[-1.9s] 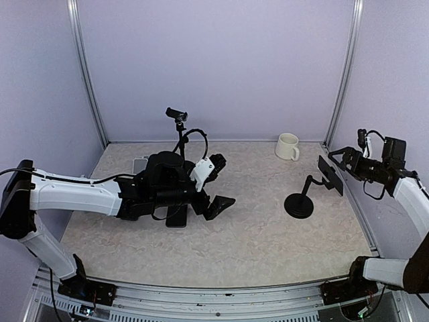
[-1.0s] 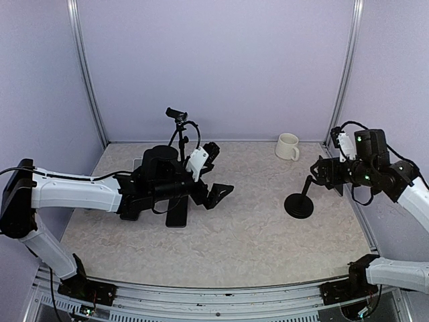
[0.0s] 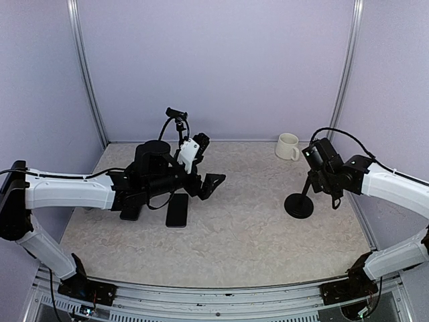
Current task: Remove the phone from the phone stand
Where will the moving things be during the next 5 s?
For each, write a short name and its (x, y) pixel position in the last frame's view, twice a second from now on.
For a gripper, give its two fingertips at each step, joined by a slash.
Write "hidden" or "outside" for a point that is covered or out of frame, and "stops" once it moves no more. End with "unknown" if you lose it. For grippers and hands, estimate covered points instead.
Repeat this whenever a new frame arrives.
short black round-base phone stand: (305, 197) (302, 198) (283, 199) (254, 200) (245, 203) (245, 203) (245, 203) (245, 203) (245, 202) (246, 199) (246, 199)
robot's left gripper: (203, 159)/(224, 177) (199, 158)/(220, 176) (194, 162)/(215, 180) (188, 177)/(209, 194) (192, 191)/(213, 208) (200, 204)/(220, 221) (212, 213)/(231, 228) (213, 216)/(233, 229) (215, 210)/(236, 221) (208, 201)/(229, 209) (203, 203)/(223, 212)
robot's right gripper: (319, 174)/(331, 170) (322, 169)/(324, 168) (299, 162)/(301, 160) (264, 161)/(266, 160) (255, 167)/(262, 161) (242, 177)/(265, 160) (267, 138)/(288, 130) (276, 143)/(289, 141) (267, 151)/(278, 149) (268, 161)/(278, 159) (273, 174)/(283, 171)

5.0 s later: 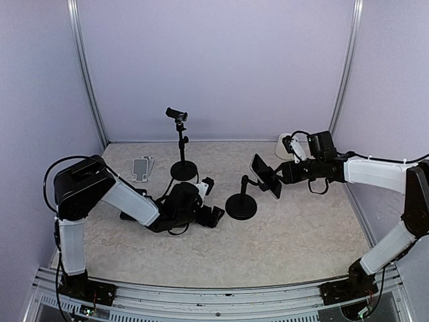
black smartphone with silver edge: (266, 176) (265, 179) (264, 184) (262, 187) (260, 190) (257, 193) stops
robot's left gripper: (204, 204)/(224, 213) (205, 200)/(226, 210) (216, 206)/(235, 218) (215, 205)/(236, 215) (214, 194)/(235, 203) (215, 190)/(235, 199) (209, 189)/(229, 198) (199, 183)/(221, 192) (194, 171)/(217, 180) stops
robot's right gripper: (273, 174)/(283, 172) (274, 177)/(283, 174) (274, 183)/(282, 181) (271, 188)/(279, 186) (269, 197)/(277, 194) (268, 201)/(275, 198) (273, 204)/(284, 199) (281, 187)/(292, 183) (273, 188)/(278, 186) (268, 194)/(271, 194) (263, 196)/(264, 196)

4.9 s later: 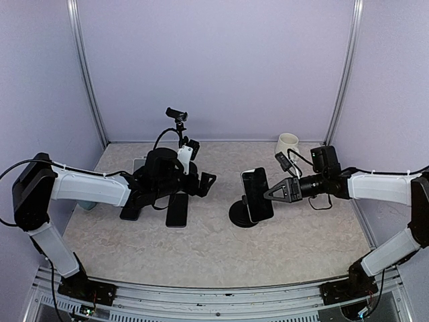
black smartphone with silver edge: (257, 195) (252, 197) (247, 197) (242, 192) (238, 189) (234, 187) (232, 187) (233, 187) (237, 188) stops
short black round-base phone stand: (246, 206) (245, 208) (242, 209) (241, 205) (239, 203) stops
robot's left gripper: (192, 169)/(215, 178) (188, 165)/(212, 174) (175, 161)/(200, 166) (190, 154)/(216, 158) (214, 170)/(242, 174) (225, 173)/(253, 179) (225, 175)/(249, 181) (226, 176)/(246, 181) (230, 176)/(245, 180) (226, 174)/(246, 180) (215, 172)/(242, 179)
robot's right gripper: (264, 196)/(265, 196) (260, 199)/(260, 199) (255, 200)/(255, 200) (248, 194)/(250, 195) (243, 192)/(245, 193) (239, 191)/(241, 192) (237, 191)/(240, 192) (235, 192)/(240, 194) (238, 190)/(244, 192) (242, 190)/(247, 192) (246, 190)/(250, 191)

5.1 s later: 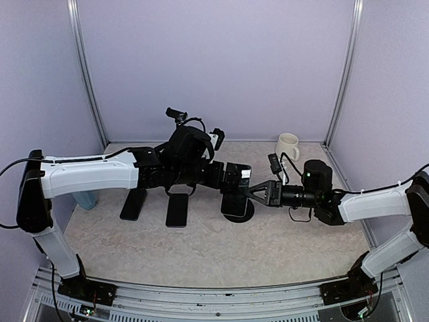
robot's left gripper: (212, 170)/(240, 176) (213, 168)/(240, 174) (218, 171)/(245, 177) (220, 171)/(247, 177) (219, 171)/(247, 178) (222, 172)/(250, 178) (227, 177)/(255, 184) (230, 178)/(251, 184) (229, 177)/(250, 183) (227, 176)/(248, 183) (233, 178)/(252, 186)

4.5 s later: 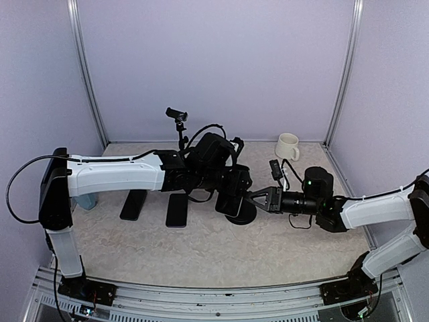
black smartphone with silver edge: (233, 191) (234, 191) (235, 189) (226, 178) (187, 163) (176, 170) (176, 174) (195, 183) (217, 196) (229, 207) (233, 207)
short black round-base phone stand: (239, 205) (239, 205) (238, 204) (237, 199) (236, 182) (234, 167) stops
robot's left gripper: (227, 176)/(248, 182) (233, 178)/(252, 186) (243, 172)/(260, 179) (232, 160)/(249, 167) (185, 149)/(203, 152) (173, 155)/(191, 158) (171, 157)/(190, 160) (189, 171)/(208, 176) (216, 183)/(237, 187) (222, 195)/(242, 197) (227, 196)/(246, 196)
robot's right gripper: (247, 197)/(249, 198) (246, 198)/(248, 199) (245, 197)/(247, 198) (244, 189)/(246, 190) (240, 166)/(242, 168) (235, 150)/(237, 152) (234, 147)/(237, 149) (235, 141)/(245, 146) (255, 139)/(267, 144) (271, 145)/(284, 148) (274, 152)/(287, 155)

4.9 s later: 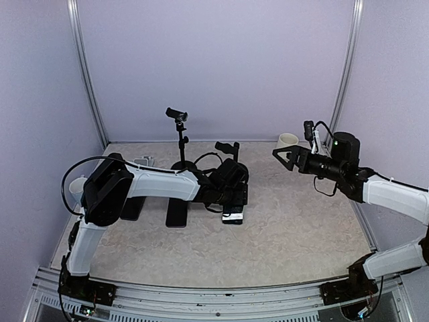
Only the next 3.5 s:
robot's left gripper: (227, 196)/(246, 196) (227, 197)/(246, 196) (227, 197)/(245, 196) (223, 198)/(244, 198) (219, 197)/(244, 199) (208, 164)/(235, 164) (161, 160)/(185, 158) (152, 175)/(175, 173)
robot's right gripper: (274, 152)/(287, 155) (275, 152)/(288, 155) (275, 152)/(288, 155) (275, 153)/(288, 156) (274, 155)/(287, 158) (276, 157)/(291, 159) (286, 163)/(301, 165) (285, 179)/(300, 181)

